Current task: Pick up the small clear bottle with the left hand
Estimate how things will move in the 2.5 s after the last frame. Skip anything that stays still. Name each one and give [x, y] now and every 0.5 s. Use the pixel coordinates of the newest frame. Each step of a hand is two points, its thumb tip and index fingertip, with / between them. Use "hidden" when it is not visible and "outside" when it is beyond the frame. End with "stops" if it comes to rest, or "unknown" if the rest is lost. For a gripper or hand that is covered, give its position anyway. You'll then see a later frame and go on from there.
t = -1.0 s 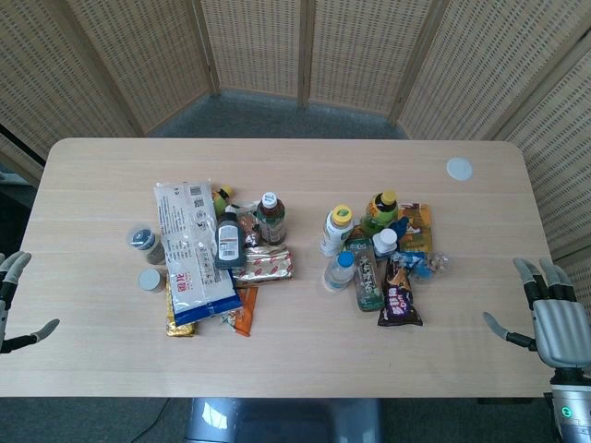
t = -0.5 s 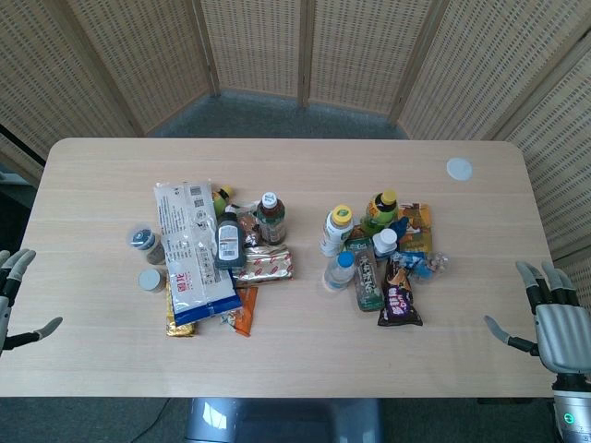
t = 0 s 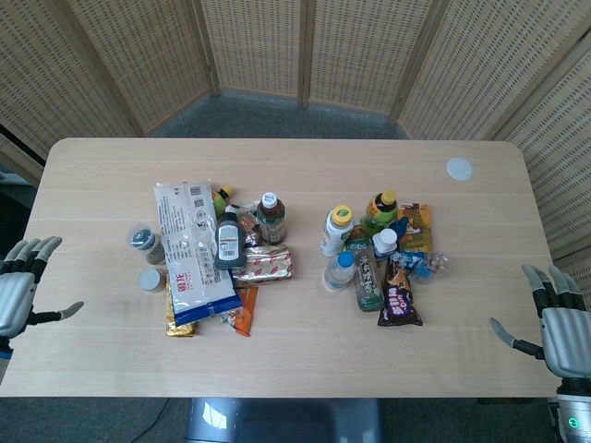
small clear bottle: [148, 245] [148, 245] [148, 244] [148, 254] [110, 230] [78, 204]
white and blue plastic pouch: [194, 253] [194, 253] [194, 253] [189, 253] [182, 248] [181, 246]
small jar with pale lid: [154, 281] [154, 281] [154, 281] [150, 294] [147, 304] [147, 306]
left robot hand: [83, 303]/[61, 239] [127, 275]/[106, 219] [161, 261]/[141, 209] [163, 251]/[148, 226] [126, 225]/[103, 198] [97, 198]/[71, 168]
right robot hand: [490, 319]/[523, 265] [500, 322]/[537, 269] [520, 325]/[563, 274] [523, 325]/[567, 273] [509, 321]/[549, 269] [506, 322]/[546, 268]

